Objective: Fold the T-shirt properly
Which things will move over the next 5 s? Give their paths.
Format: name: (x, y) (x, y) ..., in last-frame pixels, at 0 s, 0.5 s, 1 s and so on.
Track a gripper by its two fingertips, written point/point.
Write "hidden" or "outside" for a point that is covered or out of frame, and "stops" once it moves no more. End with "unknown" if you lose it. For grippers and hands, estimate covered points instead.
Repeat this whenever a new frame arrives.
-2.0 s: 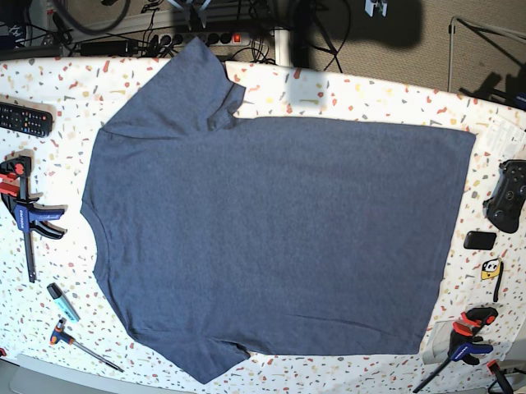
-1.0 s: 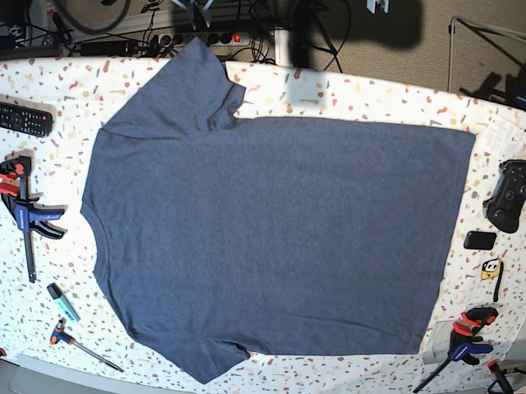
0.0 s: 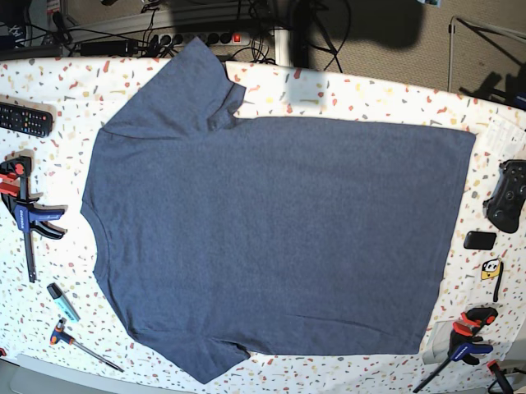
robot's left gripper: outside (425, 39)/(418, 34) (455, 104)/(445, 94) (459, 143)/(449, 129) (468, 145)/(461, 131) (445, 140)/(439, 125) (444, 136)/(444, 135) stops
robot's right gripper: outside outside (145, 23)/(145, 23) (121, 43)/(121, 44) (109, 53)/(109, 54) (107, 64)/(107, 64) (104, 66)/(104, 66) (132, 71)/(112, 92) (140, 82)/(125, 105) (164, 88)/(154, 111) (163, 94)/(162, 94)

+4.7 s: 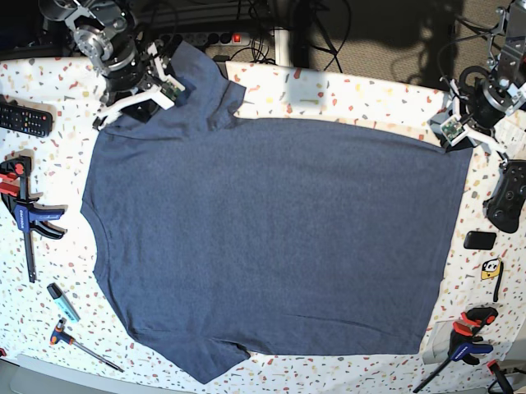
blue T-shirt: (260, 226) (261, 213) (262, 200) (259, 199) (257, 213) (259, 227) stops
robot's left gripper: (441, 136)/(441, 135) (440, 137)/(439, 136) (446, 113)/(445, 112) (470, 119)/(469, 118) (469, 170)/(468, 169) (454, 186)/(453, 186) (455, 198)/(454, 198) (457, 206)/(455, 205) (479, 216)/(464, 209) (434, 198)/(432, 198) (420, 181)/(420, 181)
robot's right gripper: (163, 91)/(159, 102) (154, 106)/(154, 107) (134, 74)/(133, 75) (126, 66)/(125, 67) (121, 141)/(120, 142) (138, 169)/(138, 169) (142, 184)/(142, 185) (145, 194)/(144, 195) (145, 201)/(127, 213) (133, 185)/(133, 185) (137, 164)/(136, 165)

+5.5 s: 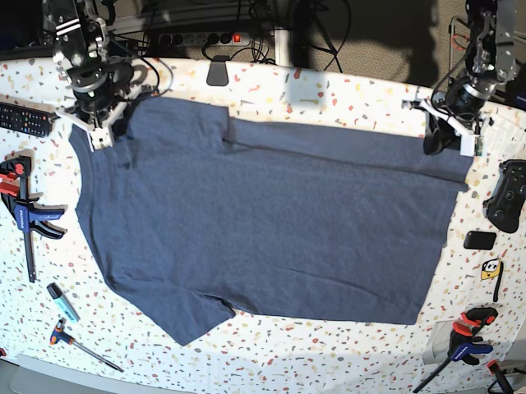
blue T-shirt: (253, 215) (246, 198) (245, 196) (246, 194) (247, 191) stops
robot's left gripper: (421, 143)/(421, 143) (436, 113)/(436, 113) (443, 167)/(443, 167) (428, 139)/(428, 139) (428, 118)/(428, 118) (439, 119)/(439, 119) (467, 194)/(459, 193) (437, 273)/(425, 273) (432, 289)/(419, 288) (433, 268)/(420, 267) (426, 267)/(415, 267)
robot's right gripper: (119, 133)/(119, 133) (106, 109)/(106, 109) (106, 109)/(106, 110) (107, 112)/(107, 112) (104, 103)/(104, 103) (97, 118)/(96, 118) (92, 167)/(86, 169) (93, 198)/(87, 199) (93, 192)/(87, 193) (93, 185)/(87, 186) (93, 185)/(87, 186)

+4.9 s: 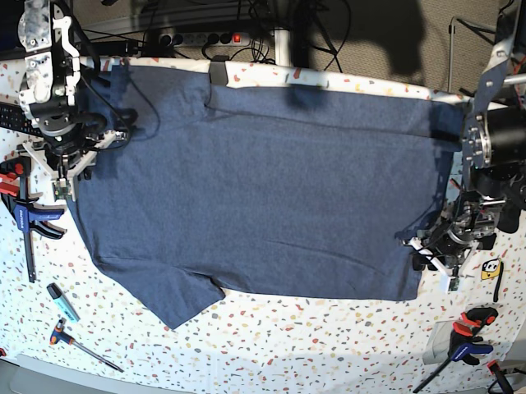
robot's left gripper: (428, 267)/(416, 267) (418, 267)/(417, 267) (423, 272)/(422, 272) (431, 271)/(415, 271) (415, 262)/(410, 262) (408, 261)/(406, 261) (408, 260)/(406, 260) (408, 260)/(407, 259) (408, 259)/(407, 259) (397, 269)/(395, 269) (410, 287)/(409, 287)
robot's right gripper: (93, 185)/(87, 186) (93, 185)/(87, 186) (93, 191)/(87, 192) (93, 181)/(87, 182) (92, 180)/(86, 181) (102, 222)/(68, 227) (109, 262)/(82, 266) (98, 262)/(73, 266) (104, 253)/(97, 255) (106, 258)/(105, 258) (100, 263)/(99, 264)

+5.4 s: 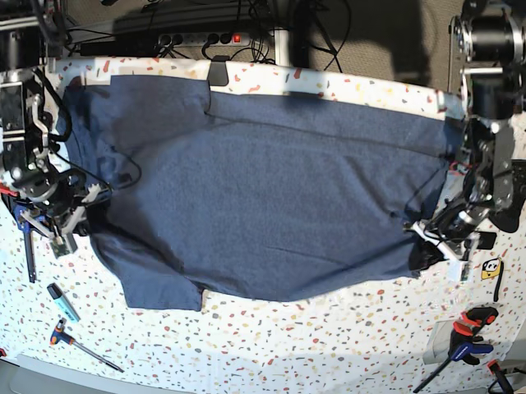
blue T-shirt: (248, 190) (255, 184) (258, 181) (258, 181) (258, 179) (259, 169) (259, 158) (260, 151) (260, 147) stops
robot's left gripper: (413, 268)/(411, 268) (455, 240)/(454, 240) (448, 240)/(447, 240) (448, 240)/(447, 240) (448, 240)/(447, 240) (448, 238)/(446, 237) (452, 217)/(451, 217) (448, 201)/(447, 201) (452, 189)/(450, 188) (460, 188)/(443, 184) (471, 209)/(454, 206)
robot's right gripper: (99, 239)/(99, 240) (73, 208)/(72, 208) (99, 238)/(76, 243) (133, 233)/(112, 240) (132, 235)/(130, 236) (138, 244)/(137, 245) (97, 225)/(95, 226) (80, 187)/(78, 187) (82, 172)/(81, 172) (100, 165)/(77, 172) (121, 228)/(99, 232)

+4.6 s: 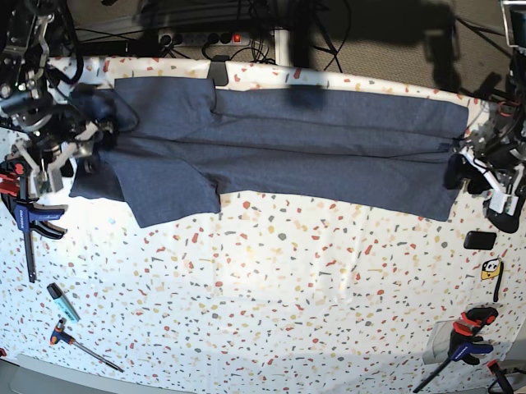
robot's left gripper: (466, 192)/(448, 188) (470, 208)/(452, 205) (466, 207)/(448, 205) (466, 207)/(448, 205) (465, 207)/(448, 204) (465, 206)/(448, 203) (465, 206)/(448, 203) (465, 206)/(448, 203) (462, 198)/(445, 196) (466, 179)/(451, 180) (452, 164)/(440, 165)
robot's right gripper: (101, 176)/(78, 183) (130, 229)/(110, 233) (151, 228)/(132, 232) (142, 233)/(141, 233) (165, 208)/(164, 209) (189, 159)/(189, 159) (203, 139)/(202, 140) (230, 111)/(229, 112) (224, 143)/(208, 160) (174, 171)/(156, 183) (174, 170)/(156, 183)

